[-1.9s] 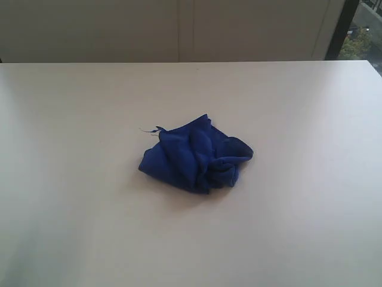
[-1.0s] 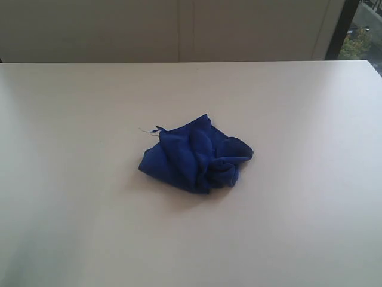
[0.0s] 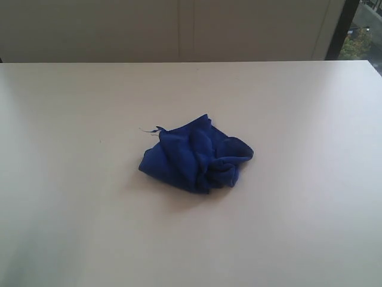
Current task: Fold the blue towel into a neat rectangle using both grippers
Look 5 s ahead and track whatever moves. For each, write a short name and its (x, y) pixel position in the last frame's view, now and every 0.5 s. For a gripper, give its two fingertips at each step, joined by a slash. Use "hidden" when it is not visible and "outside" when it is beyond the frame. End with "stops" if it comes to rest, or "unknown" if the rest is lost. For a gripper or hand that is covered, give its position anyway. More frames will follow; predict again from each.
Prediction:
robot's right gripper: outside outside (258, 119)/(258, 119) (220, 134)/(228, 138) (208, 138)/(220, 145) (193, 140)/(202, 149) (194, 133)/(204, 142) (193, 132)/(202, 142) (183, 126)/(190, 138) (185, 133)/(195, 143) (174, 129)/(184, 138)

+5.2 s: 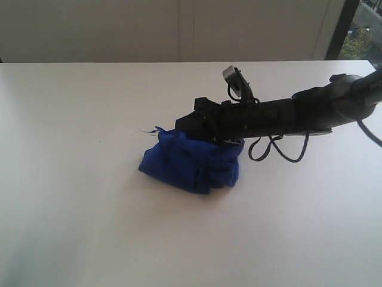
robot's left gripper: outside outside outside outside outside outside outside outside outside (18, 149)/(20, 149) (126, 126)/(127, 125)
robot's right gripper: (174, 127)/(184, 135) (169, 125)/(186, 126) (166, 130)/(189, 128) (179, 127)/(180, 127) (231, 124)/(231, 124) (242, 124)/(242, 124) (241, 124)/(241, 124) (239, 125)/(239, 125) (238, 125)/(239, 125) (235, 127)/(236, 127) (234, 127)/(234, 128)

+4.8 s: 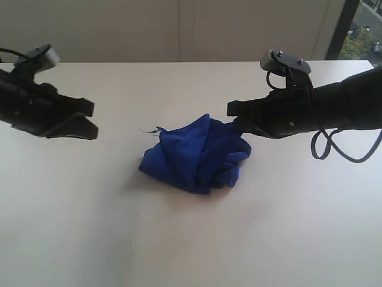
blue towel: (197, 154) (197, 155) (197, 156) (197, 156) (197, 156) (197, 154) (191, 143) (187, 140) (191, 173) (190, 224) (191, 234)
robot's left gripper: (94, 133)/(95, 132) (144, 119)/(153, 110) (155, 137)/(170, 125) (161, 136)/(176, 126) (171, 135)/(179, 130) (168, 141)/(175, 137) (144, 98)/(145, 97) (89, 68)/(90, 67) outside outside outside
robot's right gripper: (234, 127)/(234, 127) (233, 131)/(234, 131) (233, 138)/(234, 138) (233, 138)/(234, 138) (233, 138)/(234, 138) (233, 138)/(234, 138) (245, 108)/(245, 109) (280, 69)/(280, 68) outside outside outside

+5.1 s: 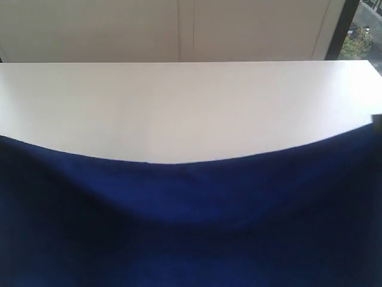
blue towel: (191, 233) (191, 218) (191, 199) (191, 184) stops
robot's left gripper: outside (15, 135)/(19, 135) (40, 123)/(43, 123) (49, 121)/(52, 121) (39, 122)/(62, 119) (34, 120)/(61, 117) (29, 116)/(63, 112) (23, 102)/(57, 104) (37, 134)/(41, 134) (54, 167)/(55, 167) (44, 191)/(46, 191)
robot's right gripper: outside (338, 120)/(339, 120) (332, 109)/(332, 109) (327, 109)/(328, 109) (317, 111)/(338, 106) (335, 112)/(360, 106) (323, 110)/(352, 106) (327, 104)/(357, 100) (337, 134)/(341, 133) (333, 142)/(336, 141) (333, 142)/(336, 141)

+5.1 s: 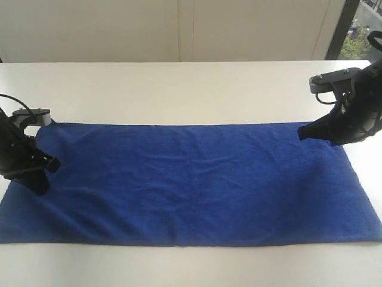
robot's left gripper: (42, 192)/(44, 192) (41, 178)/(43, 178) (34, 130)/(36, 129) outside outside outside stops
robot's right gripper: (333, 142)/(336, 141) (330, 130)/(334, 129) (345, 116)/(345, 116) (380, 129)/(380, 129) outside (380, 161)/(380, 161) (337, 157)/(361, 160) (329, 162)/(358, 164) (334, 170)/(363, 173) (332, 171)/(361, 175) (333, 175)/(351, 177)

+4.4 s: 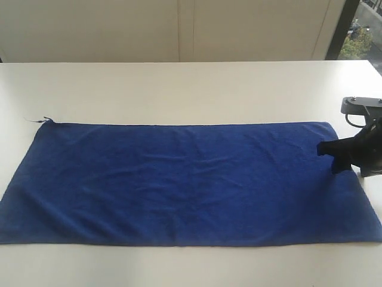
blue towel: (189, 185) (193, 185) (198, 185) (207, 184) (220, 182) (214, 181) (191, 178) (175, 180) stops
robot's right gripper: (333, 172)/(362, 175) (332, 173)/(354, 176) (341, 174)/(342, 174) outside outside (276, 111)/(277, 111) (191, 82)/(192, 82) (125, 96)/(126, 96) (109, 155)/(110, 155) (91, 161)/(121, 156) (168, 111)/(175, 109)

